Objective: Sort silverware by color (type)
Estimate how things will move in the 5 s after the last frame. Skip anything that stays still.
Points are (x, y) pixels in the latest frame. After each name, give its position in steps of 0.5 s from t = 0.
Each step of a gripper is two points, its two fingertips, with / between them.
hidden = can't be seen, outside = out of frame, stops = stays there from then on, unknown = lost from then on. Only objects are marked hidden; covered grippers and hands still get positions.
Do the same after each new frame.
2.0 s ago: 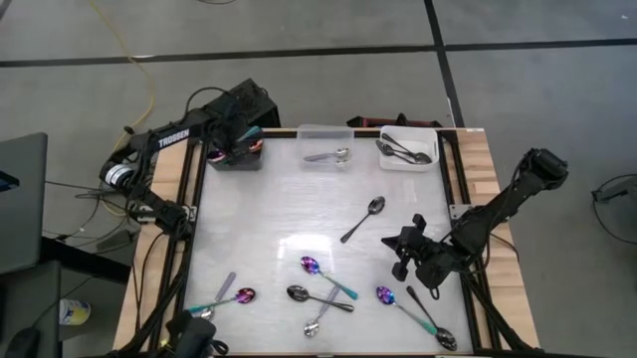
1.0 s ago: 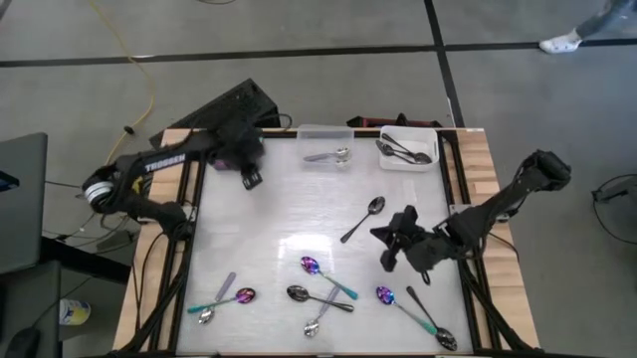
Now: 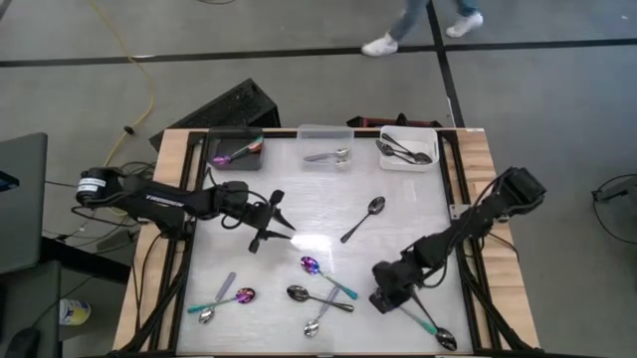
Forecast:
iridescent spoon: (403, 308) (403, 308) (404, 310) (404, 312) (389, 287) (368, 258) (326, 224) (307, 219) (303, 211) (281, 175) (258, 163)
robot's left gripper: (295, 230)/(292, 237) (300, 234)/(297, 241) (300, 234)/(297, 241) (300, 233)/(297, 240) (299, 234)/(296, 241) (299, 234)/(295, 241) (311, 226)/(308, 233) (313, 223)/(311, 231) (309, 224)/(309, 224) (270, 167)/(270, 167) (227, 141)/(227, 141)
robot's right gripper: (387, 312)/(387, 311) (403, 309)/(406, 308) (395, 310)/(407, 302) (400, 318)/(408, 312) (396, 304)/(398, 303) (376, 263)/(376, 263) (321, 225)/(321, 224) (307, 220)/(307, 220) (306, 219)/(307, 218) (319, 226)/(322, 216) (325, 249)/(327, 239)

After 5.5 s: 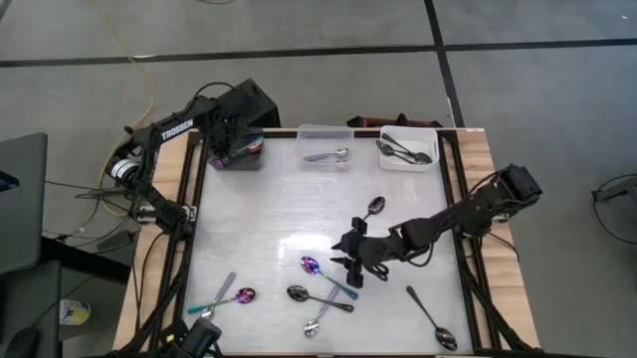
robot's left gripper: (223, 154)/(223, 154) (222, 152)/(224, 155) (221, 144)/(224, 148) (232, 164)/(234, 169) (228, 168)/(230, 173) (244, 164)/(245, 168) (246, 164)/(248, 168) (248, 154)/(249, 158) (250, 138)/(252, 143) (240, 156)/(241, 161) (243, 160)/(244, 165)

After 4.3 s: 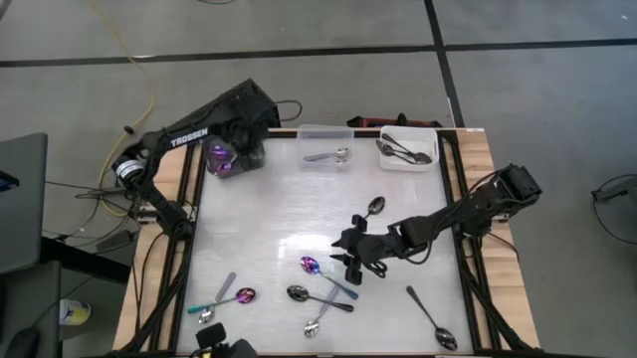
black spoon: (317, 299) (317, 299) (317, 299) (317, 299) (317, 299) (317, 299) (317, 300) (316, 300) (314, 298) (332, 260) (382, 173)
robot's left gripper: (246, 144)/(248, 149) (236, 163)/(237, 168) (243, 183)/(243, 187) (216, 167)/(217, 172) (225, 168)/(227, 173) (253, 219)/(252, 224) (266, 241)/(264, 246) (266, 247)/(263, 253) (266, 248)/(263, 253) (268, 245)/(265, 250) (274, 241)/(272, 246)
robot's right gripper: (330, 256)/(332, 246) (330, 256)/(332, 245) (329, 254)/(331, 243) (330, 255)/(331, 244) (330, 259)/(332, 248) (327, 279)/(329, 269) (317, 303)/(318, 293) (316, 306)/(318, 297) (319, 300)/(319, 296) (314, 280)/(314, 279) (380, 175)/(381, 174)

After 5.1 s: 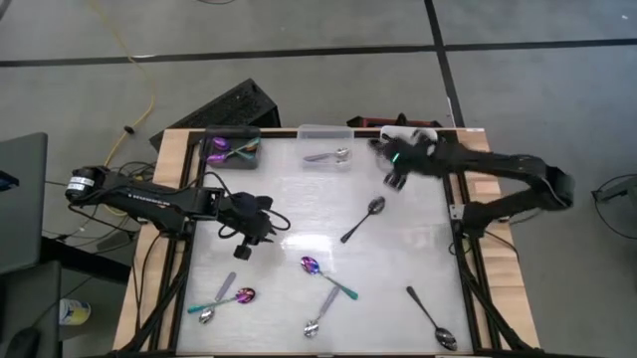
black spoon: (392, 155) (402, 141) (404, 143) (405, 144) (406, 146) stops
robot's left gripper: (277, 236)/(274, 242) (284, 220)/(283, 226) (283, 220)/(282, 226) (281, 221)/(280, 227) (281, 223)/(280, 228) (281, 223)/(279, 228) (281, 223)/(279, 228) (281, 223)/(280, 228) (280, 223)/(278, 229) (281, 232)/(279, 237) (276, 252)/(272, 257)
robot's right gripper: (393, 160)/(394, 159) (404, 140)/(405, 139) (407, 145)/(410, 141) (404, 153)/(409, 142) (396, 160)/(397, 150) (392, 155)/(392, 153) (400, 128)/(400, 128) (407, 141)/(407, 141) (410, 144)/(413, 137) (384, 174)/(388, 168) (346, 255)/(349, 247)

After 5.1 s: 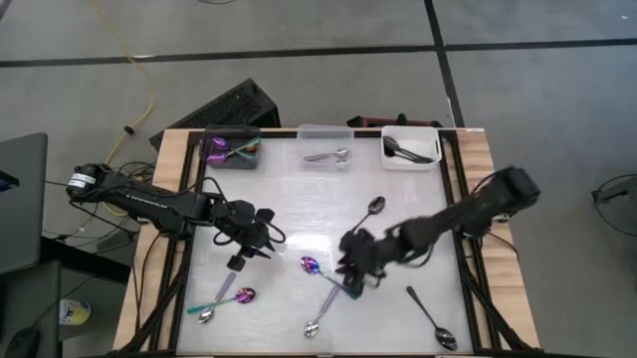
iridescent spoon: (225, 301) (225, 301) (225, 301) (225, 301) (230, 310) (242, 295) (248, 279) (248, 277) (248, 281) stops
silver spoon: (217, 299) (217, 299) (217, 299) (217, 299) (224, 306) (238, 289) (247, 269) stops
robot's left gripper: (275, 252)/(272, 257) (263, 253)/(260, 258) (240, 278)/(238, 283) (225, 281)/(228, 286) (228, 290)/(230, 295) (233, 273)/(235, 277) (249, 246)/(252, 251) (242, 273)/(244, 278) (238, 274)/(243, 284) (231, 273)/(236, 283) (231, 268)/(236, 278)
robot's right gripper: (336, 268)/(339, 261) (319, 284)/(321, 274) (330, 283)/(329, 274) (340, 305)/(338, 295) (343, 310)/(341, 300) (342, 309)/(340, 299) (342, 309)/(341, 300) (342, 310)/(340, 301) (341, 311)/(340, 301) (342, 311)/(340, 302) (309, 309)/(305, 300)

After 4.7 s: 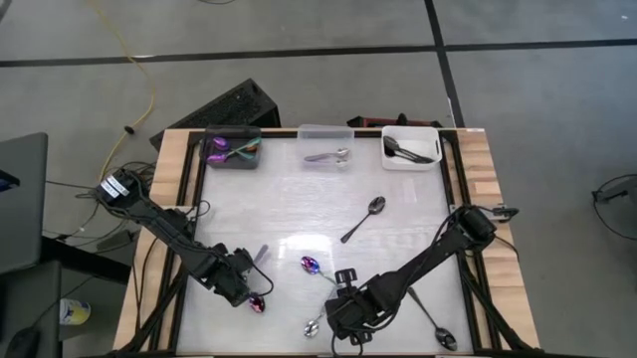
silver spoon: (251, 267) (250, 268) (250, 268) (251, 267) (253, 265) (254, 263) (282, 248) (317, 172) (327, 145) stops
robot's left gripper: (229, 270)/(235, 280) (233, 266)/(236, 277) (237, 259)/(239, 270) (238, 255)/(240, 266) (240, 252)/(242, 263) (241, 250)/(243, 261) (233, 243)/(235, 254) (232, 246)/(235, 257) (237, 246)/(240, 257) (237, 247)/(241, 258) (257, 258)/(258, 270)
robot's right gripper: (341, 312)/(340, 303) (286, 281)/(283, 273) (272, 268)/(265, 252) (275, 261)/(268, 244) (279, 257)/(275, 243) (278, 254)/(277, 251) (296, 238)/(296, 236) (329, 171)/(329, 169) (339, 145)/(339, 142) (345, 144)/(346, 132) (350, 183)/(351, 171)

